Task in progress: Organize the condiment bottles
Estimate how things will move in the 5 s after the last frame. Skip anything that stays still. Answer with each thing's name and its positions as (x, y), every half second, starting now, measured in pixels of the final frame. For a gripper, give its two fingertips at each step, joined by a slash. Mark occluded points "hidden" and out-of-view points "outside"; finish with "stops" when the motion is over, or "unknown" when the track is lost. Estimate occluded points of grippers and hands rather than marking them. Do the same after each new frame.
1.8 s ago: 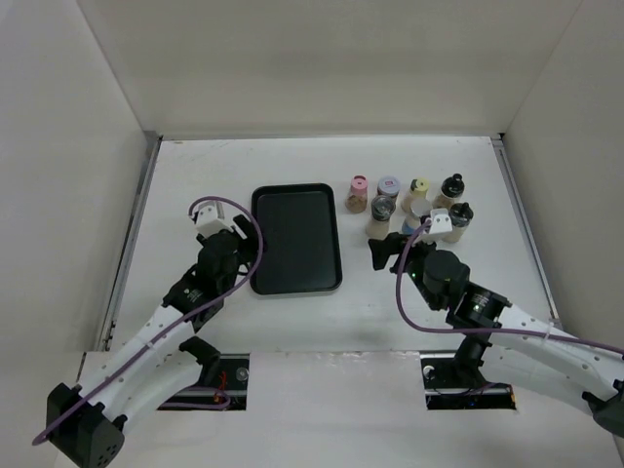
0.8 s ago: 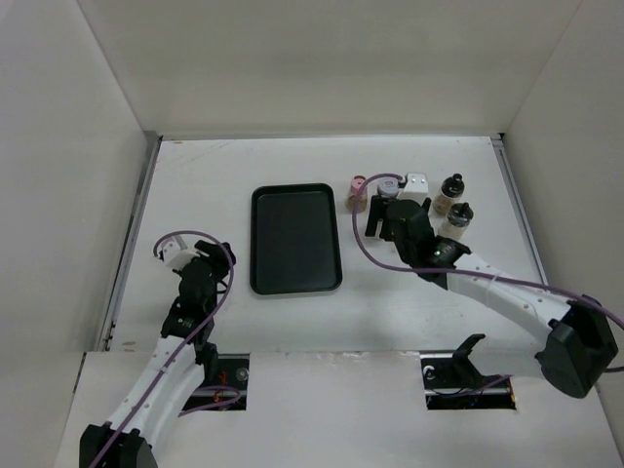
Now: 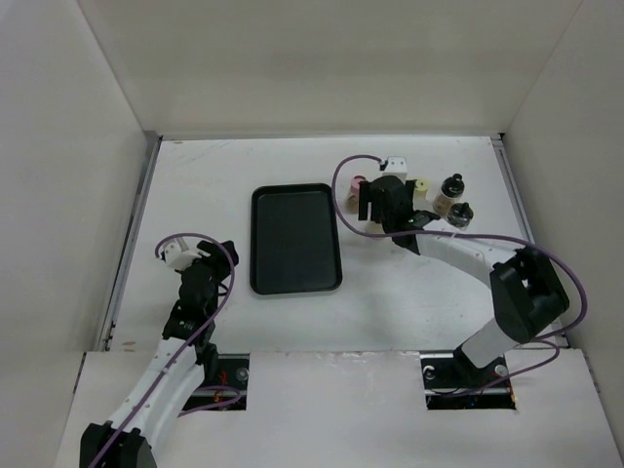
clear-topped grinder with pale contents: (378, 216) (361, 215) (299, 242) (275, 262) (273, 265) (273, 265) (273, 265) (273, 265) (273, 265) (266, 269) (264, 269)
pink-capped spice bottle: (358, 194) hidden (358, 194) (358, 194) (358, 194) (358, 194) (358, 194) (350, 195) (322, 219) (293, 267) (293, 269)
robot's right gripper: (366, 204)/(394, 204) (362, 204)/(386, 201) (278, 223)/(301, 212) (260, 256)/(281, 243) (260, 250)/(290, 233) (342, 182)/(366, 180) (348, 175)/(371, 175) (351, 180)/(367, 180) (307, 207)/(324, 202) (281, 256)/(297, 248) (282, 268)/(308, 256)

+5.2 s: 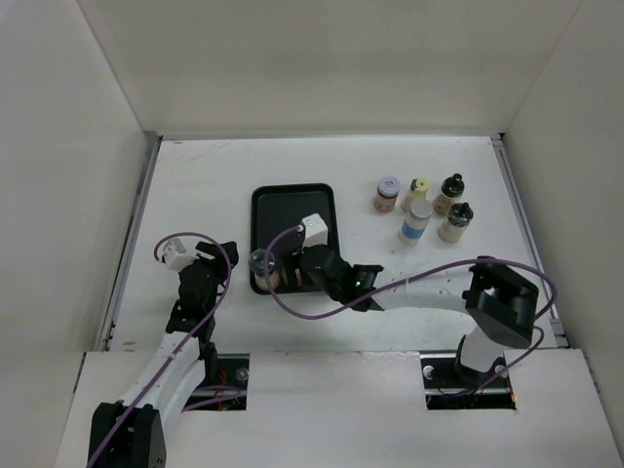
blue-labelled shaker with silver lid: (415, 221) (415, 221) (415, 221) (399, 224) (353, 231) (285, 221) hidden hidden (263, 245) stops
robot's right gripper: (285, 266)/(311, 254) (371, 196)/(399, 199) (411, 195)/(443, 203) (407, 202)/(429, 207) (343, 205)/(366, 201) (269, 203)/(290, 193) (250, 231)/(269, 219) (241, 229)/(269, 213) (366, 171)/(387, 173) (376, 184)/(404, 188) (378, 182)/(400, 185)

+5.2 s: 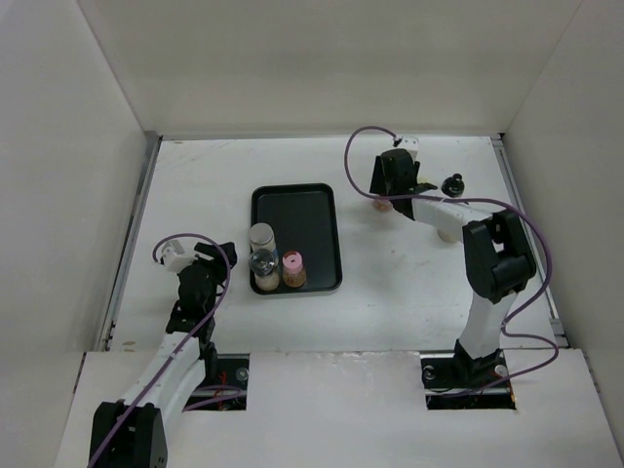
white-lidded brown jar: (386, 194) (353, 222) (314, 242) (298, 238) stops
yellow-capped spice bottle: (415, 196) (415, 196) (415, 196) (415, 196) (415, 196) (415, 196) (415, 196) (415, 196) (382, 192) (310, 186) (302, 197)
robot's right gripper: (378, 182)/(399, 185) (328, 213)/(351, 208) (301, 235)/(323, 227) (285, 230)/(306, 223) (284, 226)/(310, 220) (396, 179)/(419, 185) (411, 178)/(437, 186) (411, 178)/(431, 183) (402, 173)/(418, 177) (303, 170)/(320, 167) (281, 193)/(297, 188)

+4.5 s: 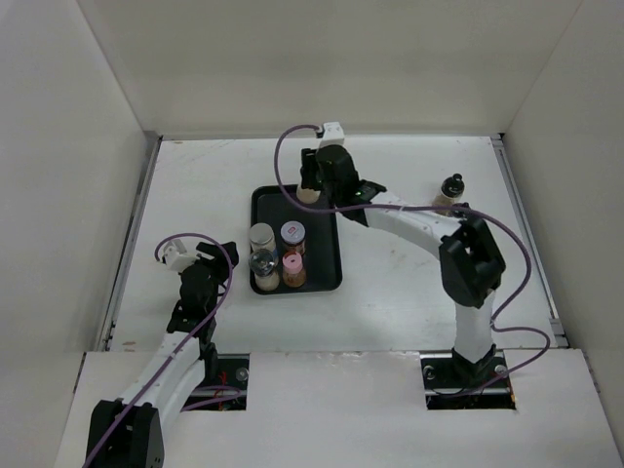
yellow-capped spice bottle: (308, 186) (302, 198) (296, 209) stops
black-capped bottle of white powder: (455, 222) (455, 222) (455, 222) hidden (455, 222) (454, 222) (414, 224) (349, 224) (321, 226) stops
robot's right gripper: (303, 170)/(319, 167) (281, 193)/(297, 188) (282, 205)/(304, 197) (331, 165)/(354, 163) (452, 188)/(483, 205) (449, 203)/(477, 219) (423, 206)/(444, 215) (340, 206)/(364, 206) (308, 218)/(330, 214) (305, 214)/(336, 210) (426, 163)/(455, 177)

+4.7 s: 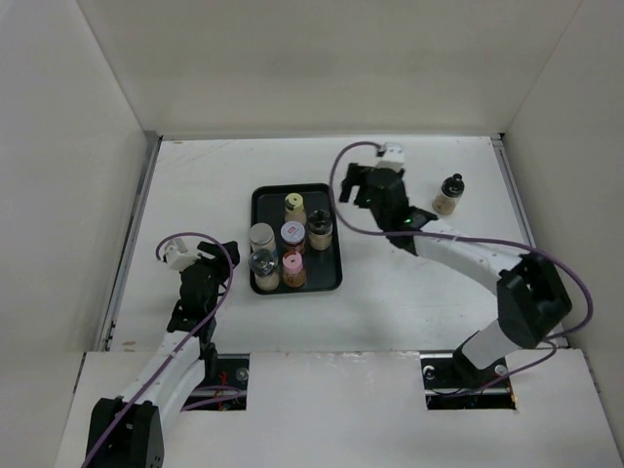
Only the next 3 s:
black-capped bottle of tan spice: (449, 194) (442, 195) (436, 196) (408, 206) (372, 228) (336, 250) (319, 260)
robot's right gripper: (344, 182)/(373, 185) (443, 168)/(471, 182) (439, 179)/(459, 188) (380, 194)/(404, 198) (324, 237)/(348, 233) (311, 252)/(337, 246) (330, 227)/(362, 223)

